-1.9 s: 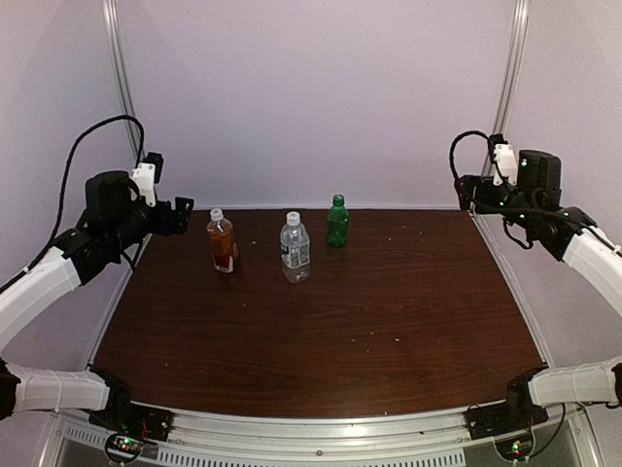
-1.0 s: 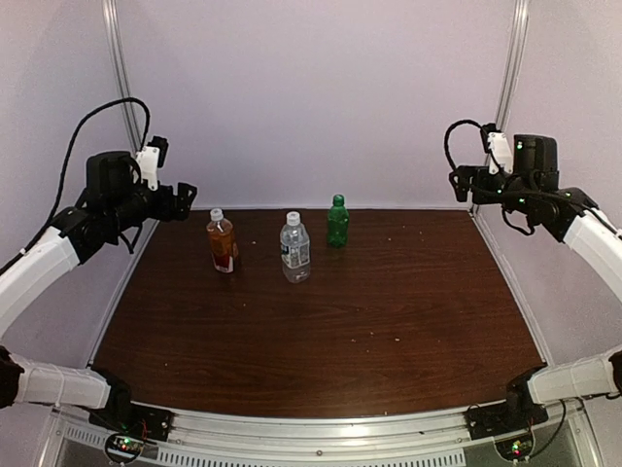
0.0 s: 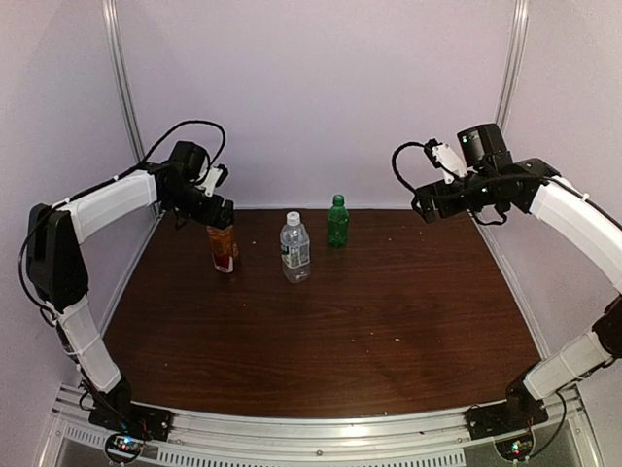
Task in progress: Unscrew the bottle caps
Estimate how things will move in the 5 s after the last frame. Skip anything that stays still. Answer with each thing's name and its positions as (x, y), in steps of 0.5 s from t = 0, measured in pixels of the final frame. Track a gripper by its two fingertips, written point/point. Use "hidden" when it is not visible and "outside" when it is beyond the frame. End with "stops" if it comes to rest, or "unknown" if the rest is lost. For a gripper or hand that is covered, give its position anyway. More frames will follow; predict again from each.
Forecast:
amber tea bottle with red label: (223, 244) (223, 244) (216, 246) (246, 253) (293, 245) (329, 247) (349, 255) (349, 261) (348, 262) (348, 266) (349, 270)
white bottle cap: (217, 213) (217, 213) (212, 214) (232, 216) (263, 206) (293, 205) (313, 211) (315, 216) (315, 218) (316, 221) (321, 223)
robot's left gripper: (205, 215)/(232, 222) (210, 216)/(228, 220) (214, 219)/(223, 222) (237, 214)/(244, 221) (275, 206)/(280, 211) (317, 200)/(320, 206) (331, 209)/(333, 217) (332, 217)/(335, 225) (333, 219)/(335, 227) (333, 219)/(336, 227) (324, 210)/(328, 236)
robot's right gripper: (413, 206)/(447, 194) (409, 212)/(443, 199) (408, 213)/(441, 200) (397, 206)/(428, 195) (377, 216)/(393, 202) (353, 240)/(359, 215) (343, 267)/(347, 242) (341, 271)/(344, 246) (338, 275)/(341, 248) (338, 273)/(339, 256) (339, 278)/(338, 261)

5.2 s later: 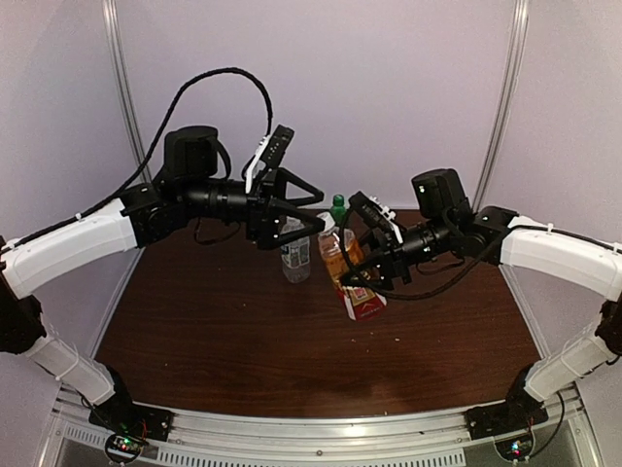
amber tea bottle with red label: (350, 270) (350, 270) (349, 268) (349, 263) (348, 252) (347, 258) (348, 264) (350, 265) (348, 265) (348, 265) (347, 258)
white bottle cap: (326, 221) (326, 218) (326, 214) (326, 211) (326, 203) (323, 208) (323, 212) (326, 208) (324, 208) (324, 208) (325, 202)
robot's left gripper: (322, 197)/(323, 226) (335, 197)/(332, 208) (336, 202)/(333, 210) (335, 202)/(334, 208) (326, 193)/(336, 193) (313, 186)/(333, 191) (309, 174)/(308, 196) (334, 195)/(326, 208) (333, 195)/(328, 202) stops
robot's right gripper: (342, 281)/(339, 265) (342, 278)/(337, 263) (341, 275)/(336, 261) (340, 273)/(336, 259) (337, 256)/(344, 241) (337, 260)/(342, 244) (343, 275)/(337, 258) (344, 275)/(335, 260) (342, 275)/(333, 261) stops

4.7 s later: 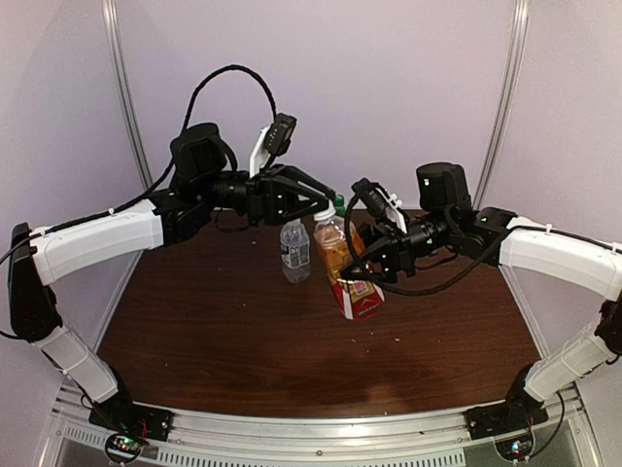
amber tea bottle with red label: (348, 265) (347, 252) (348, 245) (348, 249) (349, 260) (350, 263) (350, 263) (347, 253) (346, 242) (346, 246) (347, 256)
white bottle cap: (324, 208) (327, 197) (327, 192) (327, 195) (328, 203) (329, 204) (328, 204) (326, 195) (325, 188) (325, 193) (326, 201)
robot's left gripper: (334, 197)/(328, 204) (334, 188)/(336, 193) (331, 180)/(341, 181) (323, 173)/(340, 192) (318, 172)/(315, 195) (341, 195)/(335, 207) (342, 193)/(337, 201) (338, 188)/(338, 194) (327, 181)/(338, 182) (325, 178)/(345, 190) (314, 174)/(316, 192)
robot's right gripper: (342, 274)/(333, 260) (336, 259)/(337, 245) (337, 244)/(345, 230) (337, 258)/(339, 240) (345, 271)/(336, 254) (346, 273)/(334, 256) (346, 273)/(335, 257) (339, 263)/(335, 247) (335, 247)/(342, 231) (335, 253)/(340, 235) (340, 270)/(335, 252)

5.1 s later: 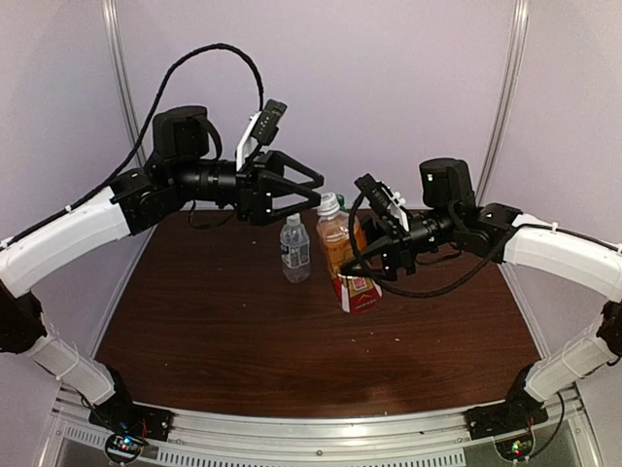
amber tea bottle with red label: (348, 259) (348, 261) (346, 257) (346, 246) (347, 240) (346, 246) (346, 258) (346, 260) (345, 256) (343, 241) (345, 238)
white bottle cap: (327, 202) (328, 203) (326, 200) (325, 192) (325, 187) (324, 193) (325, 202) (327, 202) (326, 198) (323, 185) (323, 183)
robot's left gripper: (322, 182)/(319, 201) (338, 194)/(331, 207) (339, 197)/(335, 204) (332, 187)/(338, 190) (326, 183)/(338, 185) (315, 175)/(334, 188) (323, 187)/(318, 210) (338, 196)/(330, 209) (338, 196)/(334, 203) (329, 183)/(335, 185) (324, 180)/(333, 180)
robot's right gripper: (343, 269)/(334, 251) (344, 272)/(334, 255) (343, 271)/(333, 255) (334, 253)/(338, 236) (334, 246)/(341, 230) (334, 254)/(337, 237) (341, 270)/(332, 252) (343, 270)/(332, 253) (342, 270)/(332, 253) (333, 249)/(337, 232) (332, 243)/(340, 226)

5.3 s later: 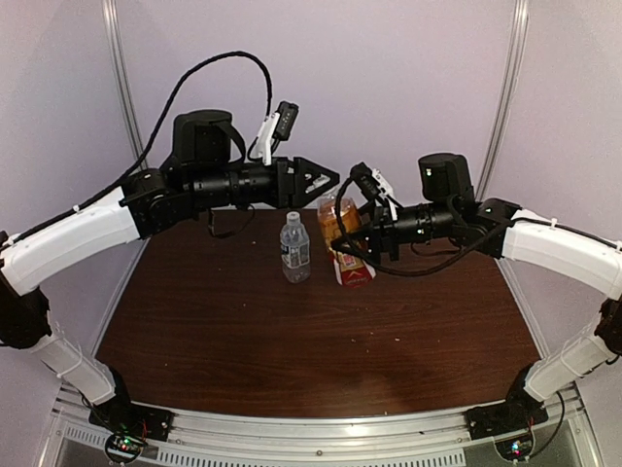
amber tea bottle with red label: (346, 236) (346, 248) (347, 257) (347, 257) (346, 257) (344, 240) (343, 234) (343, 246) (345, 255) stops
white bottle cap: (323, 181) (325, 191) (327, 197) (328, 197) (328, 197) (321, 185) (319, 180) (318, 193) (322, 199) (328, 196) (328, 196)
robot's left gripper: (320, 176)/(338, 179) (308, 163)/(317, 177) (338, 189)/(331, 210) (340, 185)/(331, 198) (339, 187)/(334, 194) (326, 176)/(331, 178) (319, 175)/(328, 175) (318, 162)/(330, 166) (326, 172)/(311, 196) (339, 187)/(327, 202) (336, 184)/(327, 194)
robot's right gripper: (333, 246)/(338, 229) (338, 260)/(333, 242) (345, 268)/(332, 251) (346, 267)/(331, 249) (345, 267)/(331, 250) (332, 245)/(336, 228) (332, 240)/(339, 223) (334, 256)/(334, 238) (345, 269)/(332, 253) stops

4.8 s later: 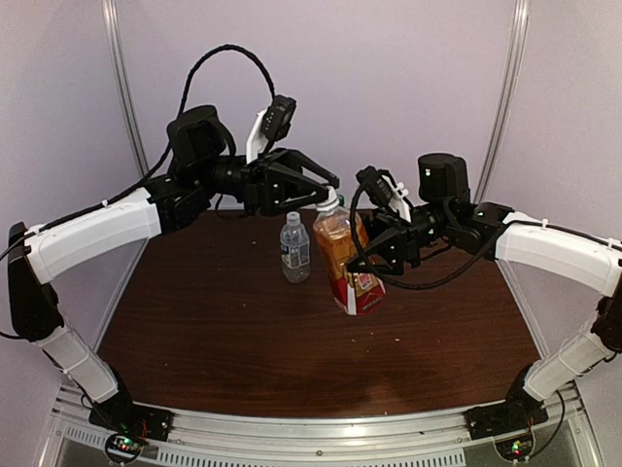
amber tea bottle with red label: (348, 258) (348, 258) (345, 237) (343, 236) (344, 245) (348, 257) (349, 258) (348, 258) (346, 257) (346, 251) (350, 244)
white bottle cap: (328, 196) (328, 196) (323, 179) (321, 182) (321, 192) (325, 199) (327, 197) (328, 196) (324, 188) (304, 173) (278, 190)
robot's left gripper: (337, 184)/(327, 194) (336, 188)/(328, 196) (329, 173)/(334, 176) (319, 173)/(331, 174) (312, 165)/(332, 172) (323, 169)/(314, 188) (339, 184)/(325, 198) (339, 191)/(327, 200) (339, 190)/(332, 195) (312, 151)/(315, 153) (265, 222)/(275, 225)
robot's right gripper: (349, 266)/(332, 251) (349, 266)/(332, 251) (334, 244)/(334, 230) (333, 240)/(338, 224) (336, 255)/(335, 238) (346, 268)/(334, 252) (348, 268)/(334, 253) (348, 267)/(334, 252) (345, 267)/(333, 252) (338, 261)/(334, 246) (345, 250)/(344, 236)

